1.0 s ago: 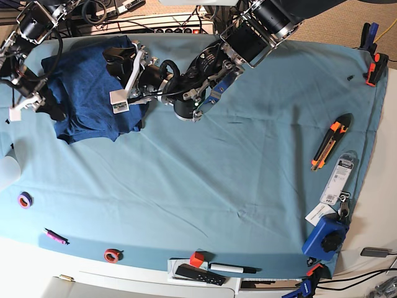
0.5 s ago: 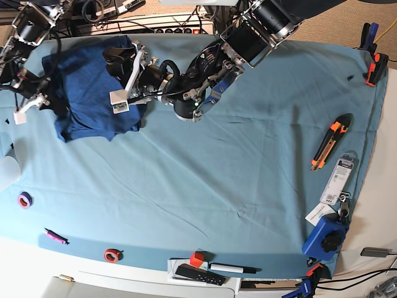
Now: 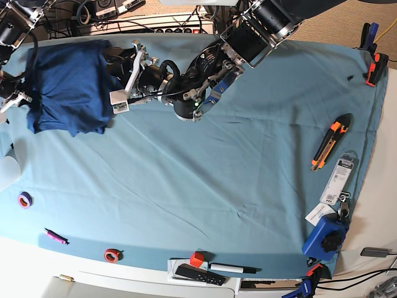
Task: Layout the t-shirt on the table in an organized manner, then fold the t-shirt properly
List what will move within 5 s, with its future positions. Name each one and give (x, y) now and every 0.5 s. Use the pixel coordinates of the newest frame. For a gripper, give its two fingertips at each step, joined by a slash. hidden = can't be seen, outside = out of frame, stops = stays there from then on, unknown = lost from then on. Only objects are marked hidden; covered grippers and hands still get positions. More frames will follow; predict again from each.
dark blue t-shirt: (70, 88) (65, 90) (62, 91) stops
robot's left gripper: (108, 71)/(105, 58) (108, 71)/(105, 58) (108, 71)/(105, 58) (104, 101)/(104, 99) (154, 222)/(153, 221) (181, 224)/(180, 223) (253, 192)/(252, 191) (319, 134)/(318, 133) (337, 66)/(336, 66) (320, 5)/(319, 5) (282, 0)/(281, 0)
robot's right gripper: (41, 100)/(39, 99) (34, 111)/(33, 110) (16, 121)/(5, 116) outside outside outside (1, 154)/(1, 154) (16, 111)/(16, 111) (43, 65)/(43, 65) (91, 2)/(91, 2) outside

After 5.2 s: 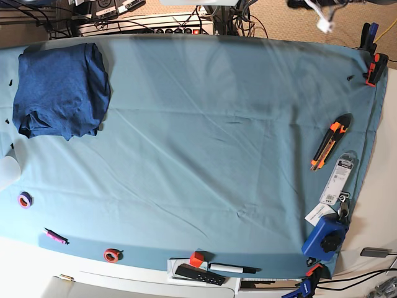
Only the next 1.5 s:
robot's left gripper: (293, 9)/(292, 9) (301, 34)/(300, 33) (269, 20)/(268, 19) (274, 6)/(273, 5)
robot's right gripper: outside (110, 12)/(110, 12) (138, 13)/(137, 13) (143, 13)/(143, 13)

